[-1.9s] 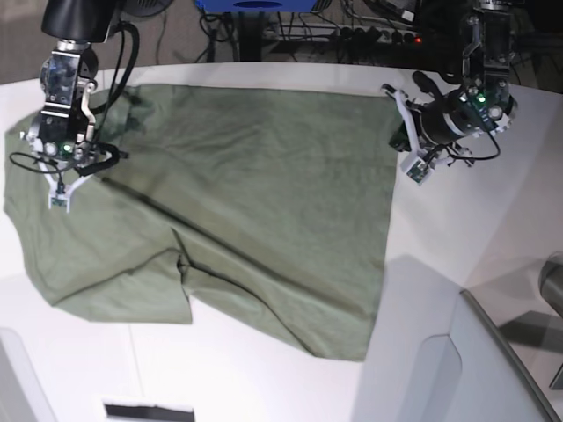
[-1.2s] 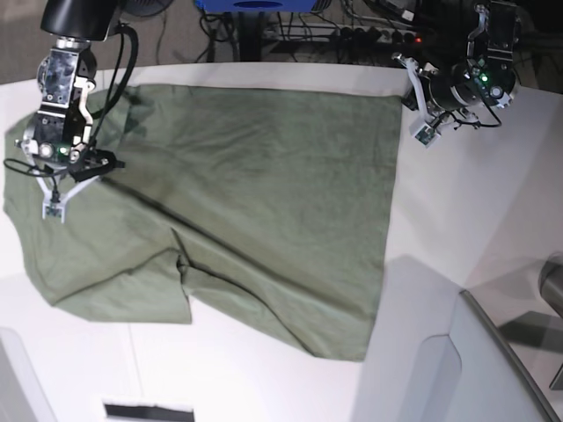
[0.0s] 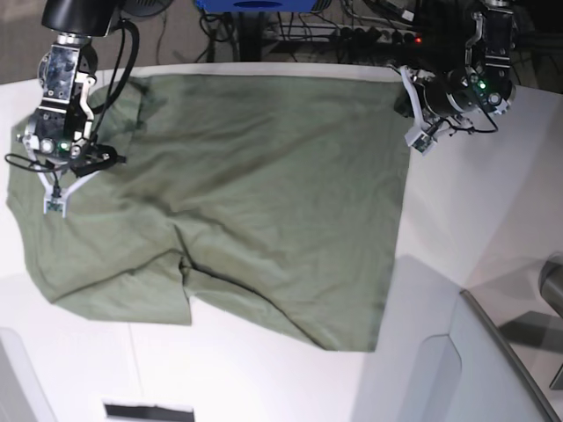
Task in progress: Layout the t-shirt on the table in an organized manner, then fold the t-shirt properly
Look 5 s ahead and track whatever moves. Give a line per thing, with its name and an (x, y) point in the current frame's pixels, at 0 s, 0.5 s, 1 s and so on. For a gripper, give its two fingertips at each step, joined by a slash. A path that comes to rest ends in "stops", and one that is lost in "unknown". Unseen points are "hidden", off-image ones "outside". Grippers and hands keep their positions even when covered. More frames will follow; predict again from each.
robot's left gripper: (400, 109)/(400, 109) (424, 166)/(424, 166) (369, 214)/(369, 213) (382, 205)/(382, 205) (387, 221)/(386, 220) (360, 240)/(360, 239) (357, 249)/(356, 249) (373, 264)/(373, 264) (386, 176)/(386, 176) (411, 166)/(411, 166) (414, 192)/(414, 192)
robot's right gripper: (83, 168)/(83, 168) (73, 223)/(73, 223) (74, 252)/(74, 252) (66, 249)/(66, 249) (53, 268)/(53, 268) (101, 272)/(100, 272) (102, 273)/(102, 273) (58, 292)/(58, 292) (52, 215)/(51, 215) (55, 195)/(54, 195) (52, 200)/(51, 200)

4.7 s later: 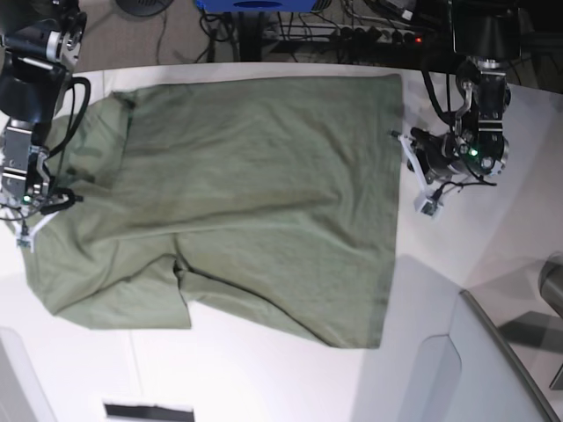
green t-shirt: (216, 202) (216, 203) (215, 205) (213, 216) (211, 227) (210, 234) (209, 234) (208, 235) (208, 235) (206, 233) (204, 232)
robot's left gripper: (411, 168)/(411, 168) (411, 197)/(411, 197) (386, 172)/(385, 172) (383, 170)/(383, 170) (391, 209)/(390, 209) (370, 244)/(370, 244) (407, 247)/(407, 247) (403, 185)/(403, 185) (426, 182)/(426, 182) stops
robot's right gripper: (52, 198)/(51, 198) (51, 200)/(51, 200) (52, 201)/(52, 200) (52, 201)/(52, 201) (57, 225)/(57, 225) (65, 244)/(65, 244) (63, 251)/(51, 248) (118, 239)/(96, 239) (125, 229)/(94, 230) (117, 225)/(112, 225) (104, 239)/(103, 239)

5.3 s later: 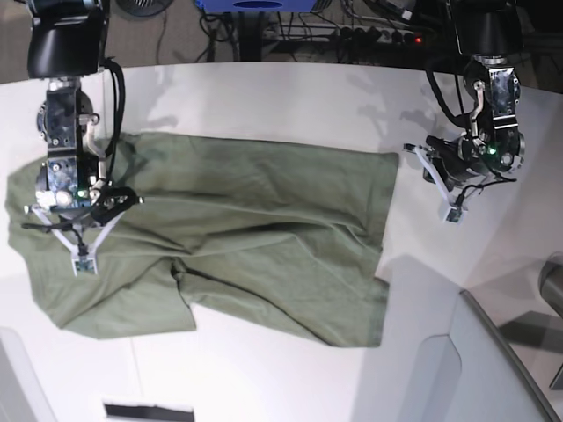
green t-shirt: (204, 232) (203, 231) (199, 228) (196, 225) stops
robot's left gripper: (427, 178)/(427, 178) (427, 183)/(426, 183) (401, 192)/(400, 191) (400, 196)/(400, 196) (404, 190)/(403, 189) (413, 187)/(413, 187) (413, 188)/(413, 188) (413, 188)/(413, 188) (414, 191)/(411, 190) (405, 188)/(385, 185) (411, 161)/(393, 163)
robot's right gripper: (100, 223)/(99, 223) (67, 171)/(66, 171) (42, 130)/(41, 130) (64, 113)/(63, 113) (58, 141)/(35, 133) (34, 144)/(16, 124) (49, 125)/(31, 108) (52, 135)/(34, 120) (56, 130)/(42, 119) (53, 120)/(53, 120) (53, 120)/(53, 120)

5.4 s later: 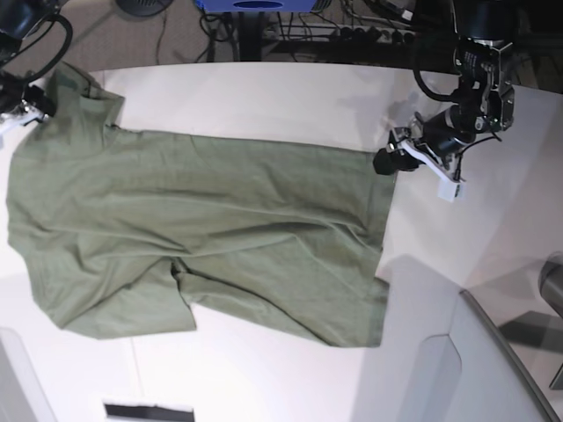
green t-shirt: (195, 224) (199, 221) (203, 218) (207, 211) (211, 202) (214, 196) (216, 208) (217, 220) (216, 224) (216, 226) (216, 228)
robot's left gripper: (398, 165)/(381, 168) (387, 170)/(378, 172) (402, 179)/(401, 179) (407, 146)/(407, 146) (404, 121)/(402, 121) (402, 98)/(401, 97) (421, 115)/(420, 115) (421, 158)/(420, 158) (401, 180)/(400, 180) (389, 194)/(388, 194) (389, 200)/(388, 200)
robot's right gripper: (53, 120)/(53, 120) (53, 120)/(53, 119) (38, 132)/(37, 132) (30, 128)/(29, 128) (30, 122)/(29, 121) (29, 120)/(28, 120) (37, 144)/(36, 144) (45, 163)/(44, 163) (47, 191)/(46, 190) (46, 205)/(46, 205) (42, 214)/(41, 213)

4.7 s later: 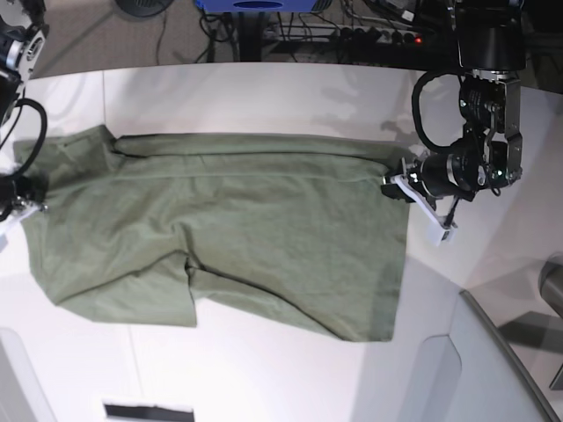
robot's left gripper: (386, 193)/(385, 193) (389, 202)/(388, 202) (398, 210)/(397, 210) (410, 214)/(390, 217) (451, 216)/(427, 220) (442, 153)/(407, 157) (429, 152)/(398, 156) (417, 151)/(387, 156) (409, 157)/(379, 164) (423, 147)/(397, 161) (419, 159)/(397, 175)
robot's right gripper: (45, 204)/(45, 204) (42, 214)/(42, 214) (52, 224)/(51, 223) (50, 229)/(35, 221) (26, 241)/(11, 228) (19, 185)/(13, 152) (18, 180)/(20, 147) (22, 173)/(23, 154) (26, 162)/(27, 157) (32, 158)/(32, 157) (32, 158)/(32, 157)

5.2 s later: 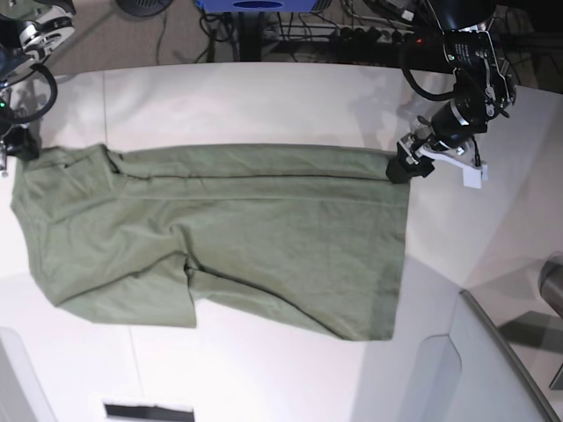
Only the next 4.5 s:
green t-shirt: (216, 233) (216, 233) (221, 230) (222, 222) (225, 209) (227, 196) (227, 191) stops
robot's left gripper: (418, 161)/(397, 178) (395, 165)/(394, 166) (405, 171)/(404, 172) (403, 159)/(402, 160) (412, 147)/(411, 147) (413, 130)/(412, 131) (413, 121)/(412, 121) (413, 116)/(412, 116) (435, 110)/(408, 120) (516, 115)/(492, 133)
robot's right gripper: (32, 158)/(32, 157) (33, 158)/(33, 157) (30, 158)/(30, 157) (23, 151)/(23, 150) (23, 141)/(23, 140) (34, 117)/(34, 116) (33, 114)/(33, 113) (33, 117)/(33, 110) (20, 132)/(16, 110) (101, 132)/(85, 116)

